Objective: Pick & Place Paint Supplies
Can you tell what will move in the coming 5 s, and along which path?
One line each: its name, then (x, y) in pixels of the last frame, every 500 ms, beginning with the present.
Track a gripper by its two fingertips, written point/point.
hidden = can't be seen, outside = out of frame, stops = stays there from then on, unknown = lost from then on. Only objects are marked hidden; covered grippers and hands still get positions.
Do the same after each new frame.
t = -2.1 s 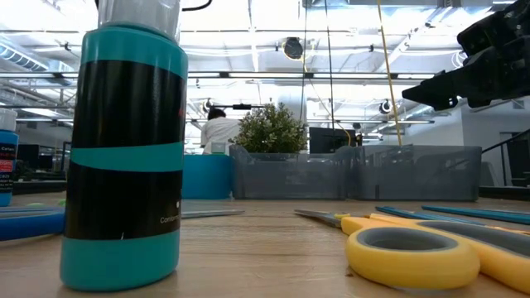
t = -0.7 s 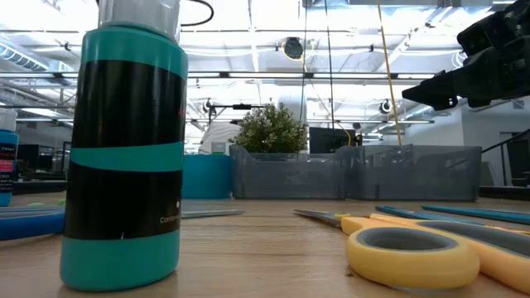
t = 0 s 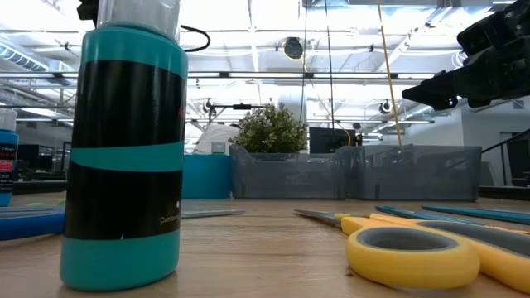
robot's left gripper: (145, 124)/(147, 123) (149, 138)/(151, 137) (150, 148)/(152, 147) (147, 149)/(150, 149) (149, 134)/(152, 133) (154, 87)/(156, 83) (135, 45)/(133, 35) (104, 40)/(99, 28) (109, 34)/(101, 18) (126, 25)/(114, 12) (127, 23)/(118, 11)
robot's right gripper: (427, 97)/(410, 104) (427, 97)/(410, 104) (427, 98)/(410, 102) (428, 98)/(410, 102) (428, 98)/(410, 102) (428, 98)/(410, 102) (428, 98)/(410, 102) (423, 73)/(407, 84) (421, 63)/(406, 81) (414, 56)/(398, 78) (395, 53)/(375, 78)

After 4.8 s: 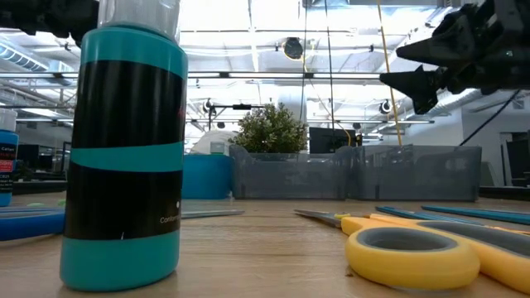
teal paint bottle: (126, 141) (126, 141) (126, 141) (126, 141) (126, 141) (126, 141) (126, 141) (126, 141) (126, 141) (127, 141) (128, 115)
robot's left gripper: (128, 25)/(119, 12) (127, 23)/(118, 9) (129, 39)/(121, 24) stops
robot's right gripper: (401, 65)/(386, 87) (356, 20)/(336, 50) (297, 43)/(282, 76) (274, 107)/(259, 130) (299, 137)/(269, 154) (301, 142)/(269, 153) (303, 145)/(270, 155) (310, 93)/(255, 124) (184, 205)/(182, 204) (157, 220)/(168, 218) (156, 207)/(160, 205)

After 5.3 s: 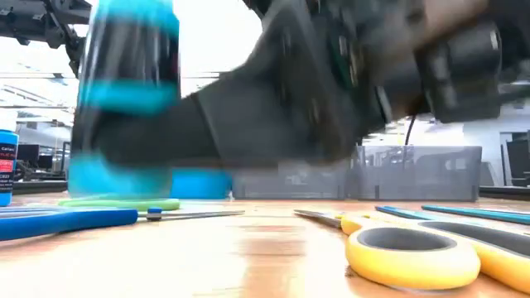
teal paint bottle: (128, 74) (193, 33) (267, 43) (275, 57) (265, 65) (253, 89) (251, 94) (251, 94) (252, 96) (238, 78) (219, 64)
robot's left gripper: (128, 41)/(122, 21) (128, 41)/(122, 21) (144, 36)/(137, 19) (156, 38)/(149, 19) outside (256, 53)/(260, 22) (258, 64)/(256, 31) (260, 76)/(258, 55) (264, 70)/(264, 54) (262, 65)/(261, 53) (220, 28)/(222, 20)
robot's right gripper: (150, 129)/(153, 140) (214, 67)/(211, 81) (280, 56)/(277, 68) (278, 83)/(275, 91) (267, 86)/(266, 94) (256, 122)/(256, 128) (257, 124)/(256, 129) (257, 124)/(256, 129) (257, 124)/(256, 130) (256, 120)/(255, 128) (288, 82)/(282, 104)

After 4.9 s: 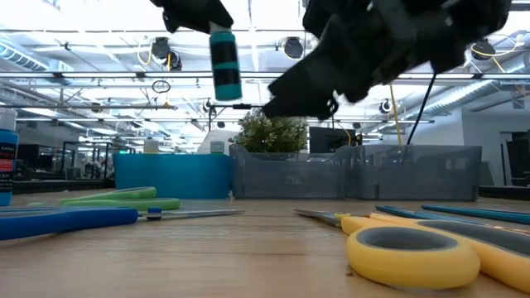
teal paint bottle: (224, 60) (196, 84) (204, 119) (203, 136) (212, 141) (212, 154) (211, 160) (212, 167) stops
robot's left gripper: (229, 32)/(231, 23) (203, 61)/(207, 57) (208, 99)/(214, 95) (206, 112)/(212, 108) (215, 118)/(221, 114) (216, 129)/(222, 126) (217, 133)/(222, 131) (216, 144)/(222, 142) (214, 144)/(223, 142) (219, 130)/(228, 126) (221, 118)/(230, 111)
robot's right gripper: (278, 87)/(274, 107) (305, 70)/(298, 93) (305, 72)/(298, 95) (303, 67)/(296, 91) (303, 68)/(296, 92) stops

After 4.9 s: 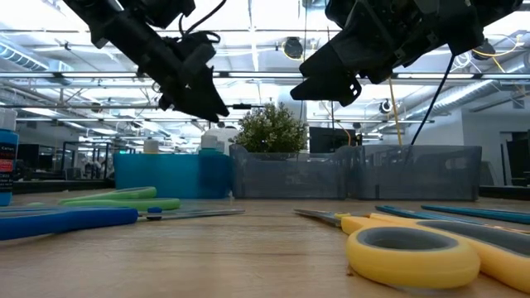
robot's left gripper: (221, 119)/(231, 113) (229, 112)/(236, 101) (229, 103)/(230, 83) (189, 50)/(181, 18) (64, 69)/(60, 43) (10, 87)/(16, 73) (4, 101)/(5, 92) (2, 116)/outside outside outside outside

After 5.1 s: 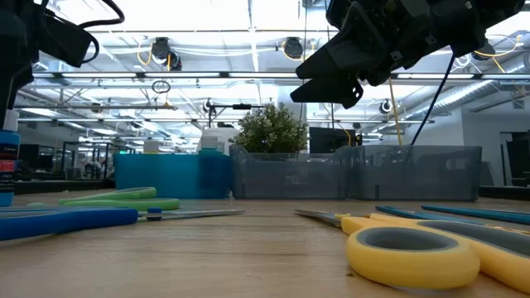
blue paint bottle: (3, 159) (3, 159) (3, 159) (3, 159) (37, 130) (104, 81) (140, 68) (152, 81) (141, 120) (140, 146) (141, 157)
robot's left gripper: outside outside outside outside (25, 110)/(21, 106) (107, 54)/(104, 45) (137, 51)/(138, 45) (145, 67)/(147, 62) (141, 105)/(143, 102) (140, 128)/(143, 126) (139, 139)/(142, 137)

